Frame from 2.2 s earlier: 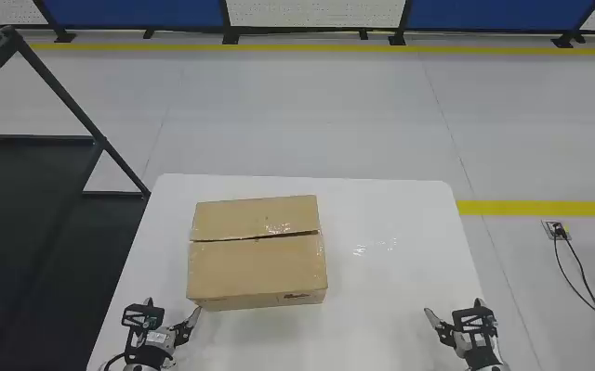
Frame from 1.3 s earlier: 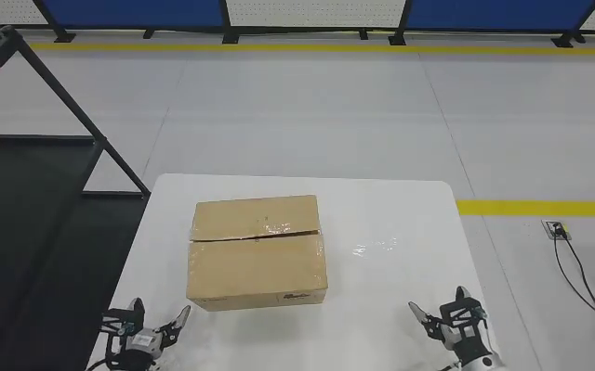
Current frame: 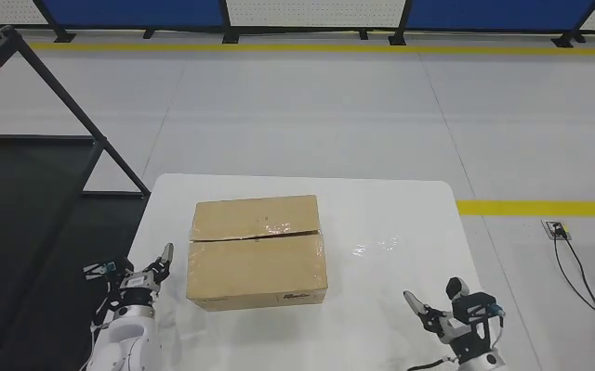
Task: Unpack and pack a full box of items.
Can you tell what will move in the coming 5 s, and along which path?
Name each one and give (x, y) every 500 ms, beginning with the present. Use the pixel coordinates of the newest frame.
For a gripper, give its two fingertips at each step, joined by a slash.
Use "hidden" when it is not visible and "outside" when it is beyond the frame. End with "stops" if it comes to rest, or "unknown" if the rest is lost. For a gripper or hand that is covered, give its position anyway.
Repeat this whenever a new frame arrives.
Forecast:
cardboard box: (258, 252) (258, 252) (258, 252) (259, 252) (264, 251) (271, 250) stops
robot's left gripper: (118, 261)/(174, 245) (125, 255)/(180, 243) (132, 235)/(188, 225) (142, 224)/(198, 219) (153, 216)/(208, 215) (161, 209)/(217, 211) (123, 221)/(182, 214) (95, 251)/(157, 248) (115, 249)/(166, 257) (117, 261)/(153, 287) (121, 255)/(157, 281)
robot's right gripper: (400, 297)/(453, 281) (408, 301)/(459, 283) (407, 303)/(456, 283) (410, 308)/(460, 288) (412, 311)/(462, 290) (404, 322)/(453, 295) (368, 314)/(405, 277) (362, 296)/(395, 261) (351, 289)/(370, 259) (350, 254)/(358, 245) (339, 258)/(346, 249)

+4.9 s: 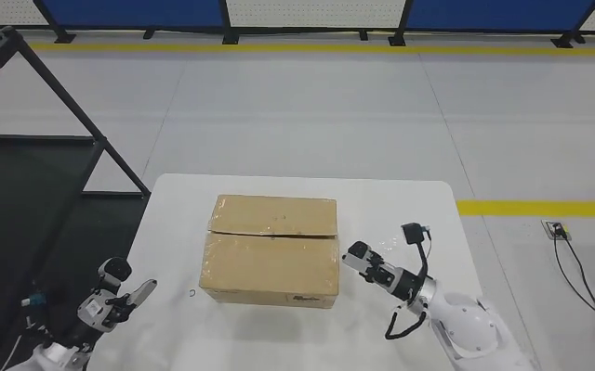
cardboard box: (271, 250) (271, 250) (271, 252) (270, 263) stops
robot's left gripper: (119, 259)/(155, 285) (128, 237)/(162, 263) (132, 236)/(164, 260) (165, 254)/(198, 294) (170, 267)/(202, 307) (174, 267)/(208, 303) stops
robot's right gripper: (345, 259)/(351, 249) (338, 255)/(337, 246) (350, 316)/(328, 277) outside/(321, 315) (329, 369)/(322, 322) (330, 366)/(313, 319) (331, 346)/(309, 308) (347, 252)/(317, 261) (327, 215)/(313, 249) (328, 205)/(317, 240) (345, 177)/(325, 206)

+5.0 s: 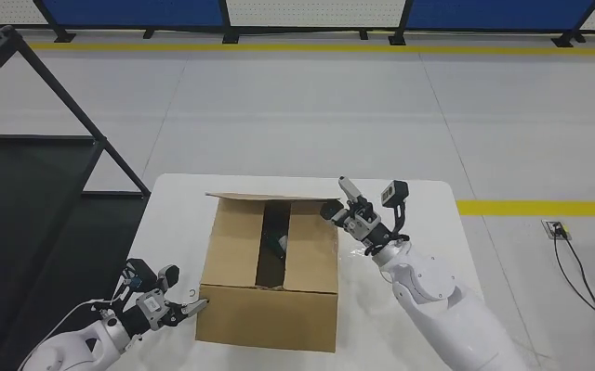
robot's left gripper: (174, 267)/(208, 303) (174, 267)/(208, 303) (174, 267)/(208, 303) (174, 267)/(208, 303) (175, 268)/(210, 303) (174, 270)/(209, 305) (172, 271)/(208, 307) (172, 272)/(208, 308) (166, 268)/(201, 304) (143, 258)/(185, 274) (163, 262)/(203, 284)
robot's right gripper: (345, 177)/(325, 206) (344, 171)/(326, 202) (332, 139)/(323, 173) (328, 139)/(321, 174) (319, 135)/(323, 173) (307, 144)/(319, 183) (309, 148)/(320, 187) (304, 137)/(305, 175) (266, 174)/(272, 206) (250, 194)/(269, 221) (244, 197)/(272, 222)

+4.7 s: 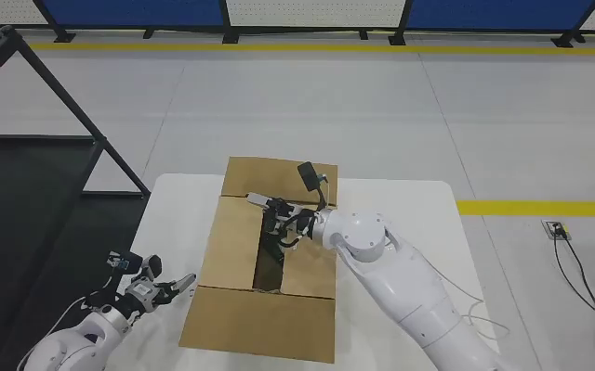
robot's left gripper: (154, 259)/(196, 277) (165, 262)/(205, 285) (168, 265)/(207, 289) (168, 264)/(207, 289) (172, 266)/(210, 291) (136, 267)/(176, 283) (120, 271)/(160, 280) (97, 284)/(137, 284) (96, 282)/(137, 283) (90, 279)/(127, 280) (115, 268)/(158, 270)
robot's right gripper: (247, 195)/(270, 220) (242, 200)/(274, 223) (235, 208)/(267, 230) (232, 192)/(257, 218) (217, 181)/(234, 210) (211, 182)/(228, 212) (186, 181)/(211, 210) (149, 195)/(188, 217) (149, 206)/(188, 227) (149, 214)/(194, 235) (140, 216)/(184, 235)

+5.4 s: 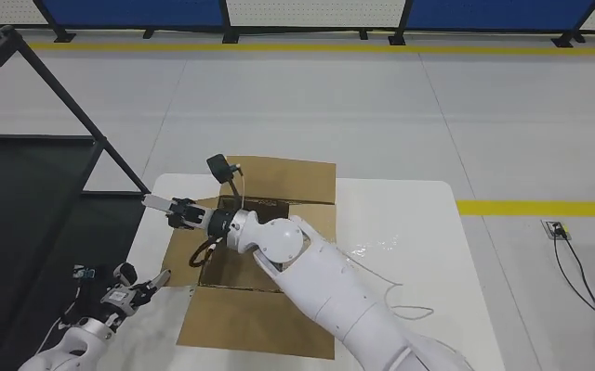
robot's left gripper: (126, 267)/(170, 272) (145, 267)/(189, 276) (156, 267)/(199, 277) (155, 268)/(198, 278) (106, 262)/(154, 268) (75, 257)/(126, 269) (123, 236)/(169, 270) (208, 219)/(248, 250) (213, 219)/(253, 251) (257, 238)/(285, 254) (279, 248)/(303, 249)
robot's right gripper: (144, 199)/(174, 212) (187, 207)/(205, 215) (195, 215)/(211, 220) (195, 218)/(209, 223) (195, 217)/(209, 222) (211, 212)/(224, 216) (287, 235)/(281, 232) (370, 267)/(343, 257) (377, 267)/(349, 258) (380, 294)/(354, 274) (386, 309)/(362, 286)

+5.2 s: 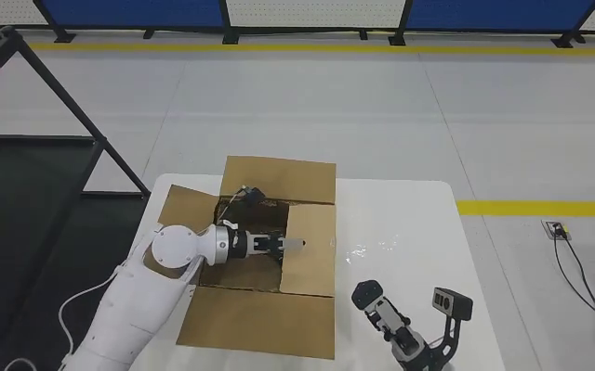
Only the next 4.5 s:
robot's left gripper: (282, 242)/(304, 242) (287, 226)/(307, 233) (323, 207)/(354, 222) (355, 218)/(390, 233) (356, 227)/(389, 240) (313, 195)/(339, 213) (209, 212)/(221, 229) (197, 211)/(202, 236) (180, 205)/(185, 227) (81, 211)/(64, 229)
robot's right gripper: (382, 308)/(359, 285) (408, 293)/(386, 273) (399, 308)/(382, 287) (393, 336)/(370, 295) (358, 300)/(363, 278) (373, 292)/(380, 281) (364, 292)/(373, 287) (367, 287)/(374, 285) (365, 286)/(373, 286) (351, 286)/(364, 283)

